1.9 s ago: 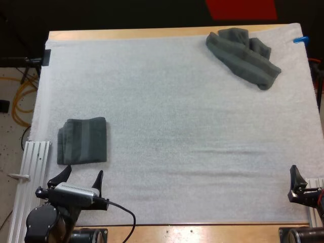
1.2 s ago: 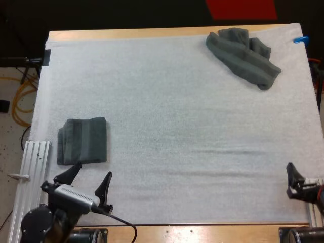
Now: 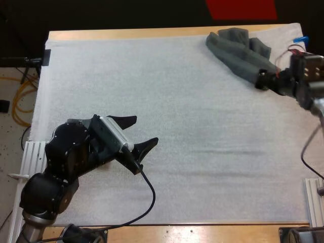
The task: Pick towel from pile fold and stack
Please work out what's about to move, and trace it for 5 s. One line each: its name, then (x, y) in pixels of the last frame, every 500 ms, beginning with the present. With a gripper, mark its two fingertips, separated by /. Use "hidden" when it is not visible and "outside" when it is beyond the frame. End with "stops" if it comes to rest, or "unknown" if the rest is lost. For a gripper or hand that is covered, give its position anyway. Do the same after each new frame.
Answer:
dark gray towel: (244, 58) (244, 58) (244, 58) (254, 60) (271, 65) (264, 88) (217, 119) (191, 138) (185, 143) stops
robot's left gripper: (138, 122)/(157, 139) (138, 122)/(157, 139) (138, 122)/(157, 139) (138, 122)/(157, 139) (124, 116)/(147, 128) (111, 132)/(135, 146) (111, 138)/(135, 151) stops
robot's right gripper: (259, 80)/(291, 76) (253, 73)/(281, 80) (253, 75)/(271, 83) (264, 68)/(265, 68) (298, 24)/(300, 24) (281, 84)/(282, 83) (194, 133)/(195, 133) (161, 150)/(178, 134) (193, 132)/(214, 118) (192, 147)/(211, 142) (182, 145)/(199, 147)

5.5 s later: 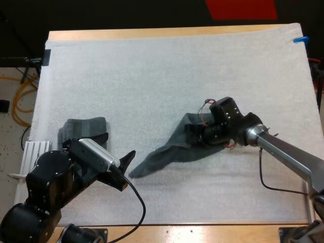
dark gray towel: (184, 143) (202, 123) (220, 103) (211, 113) (194, 130) (178, 146) (175, 150) stops
robot's right gripper: (191, 138)/(191, 138) (214, 64)/(214, 64) (217, 77)/(217, 77) (151, 150)/(151, 150) (137, 182)/(149, 168) (169, 129)/(189, 109) (187, 122)/(199, 109) (187, 130)/(198, 118) (193, 127)/(193, 127) (194, 108)/(194, 108) (190, 136)/(202, 120)

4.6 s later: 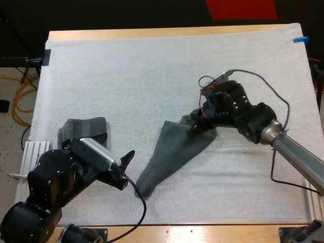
dark gray towel: (175, 150) (175, 150) (176, 149) (199, 106) (208, 105) (191, 137) (182, 146) (182, 146) (182, 146) (183, 145) (199, 99)
robot's right gripper: (195, 112)/(195, 112) (191, 139)/(202, 124) (200, 140)/(201, 138) (209, 93)/(210, 92) (209, 88)/(209, 87) (157, 174)/(159, 168) (158, 158)/(165, 134) (196, 127)/(212, 110) (206, 133)/(222, 118) (216, 127)/(217, 126) (225, 58)/(226, 58)

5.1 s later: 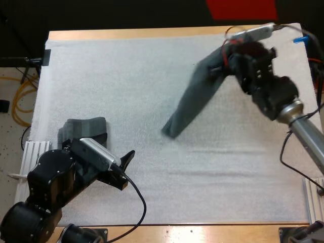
dark gray towel: (204, 88) (213, 103) (178, 143) (176, 151) (176, 151) (176, 151) (176, 151) (187, 134) (241, 56) (192, 125) (170, 157)
robot's left gripper: (108, 138)/(133, 151) (108, 138)/(133, 151) (108, 138)/(133, 151) (108, 138)/(133, 151) (111, 137)/(135, 149) (111, 137)/(135, 149) (119, 141)/(141, 155) stops
robot's right gripper: (235, 46)/(236, 45) (204, 101)/(204, 100) (154, 168)/(154, 167) (156, 192)/(160, 180) (166, 153)/(178, 127) (203, 116)/(221, 101) (195, 123)/(210, 112) (205, 107)/(205, 107) (235, 51)/(235, 51) (176, 129)/(176, 129) (145, 173)/(145, 172)

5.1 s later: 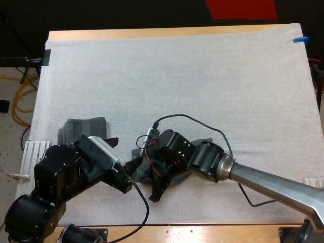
dark gray towel: (166, 163) (165, 166) (165, 169) (165, 171) (165, 170) (165, 171) (165, 171) (165, 171) (165, 171) (171, 136) (170, 150)
robot's left gripper: (119, 143)/(141, 157) (119, 140)/(142, 154) (122, 138)/(144, 152) (122, 138)/(144, 152) (122, 138)/(144, 152) (135, 126)/(157, 133) (133, 137)/(154, 142) (135, 142)/(152, 146) (144, 145)/(145, 146) (142, 113)/(144, 113) (133, 117)/(135, 117)
robot's right gripper: (144, 175)/(144, 173) (148, 170)/(155, 143) (198, 132)/(212, 118) (201, 147)/(214, 138) (206, 142)/(207, 141) (208, 144)/(208, 144) (208, 144)/(208, 144) (208, 144)/(208, 144) (208, 144)/(208, 144) (218, 107)/(218, 107) (216, 101)/(216, 100)

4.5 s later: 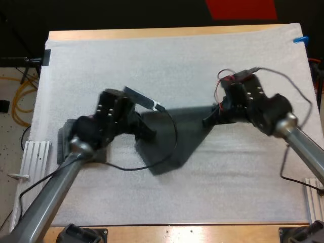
dark gray towel: (171, 136) (170, 150) (169, 164) (167, 160) (165, 145) (166, 135) stops
robot's left gripper: (142, 113)/(144, 113) (133, 117)/(135, 117) (129, 141)/(130, 142) (128, 144)/(129, 145) (133, 98)/(134, 99) (138, 92)/(139, 92) (133, 83)/(141, 84) (112, 87)/(134, 92) (109, 130)/(130, 135) (119, 154)/(138, 158) (119, 155)/(138, 158)
robot's right gripper: (218, 107)/(218, 107) (216, 101)/(216, 100) (216, 139)/(217, 138) (219, 157)/(219, 156) (206, 104)/(207, 104) (206, 94)/(206, 93) (192, 87)/(211, 80) (207, 90)/(229, 80) (228, 132)/(250, 122) (215, 162)/(233, 159) (200, 161)/(215, 162)

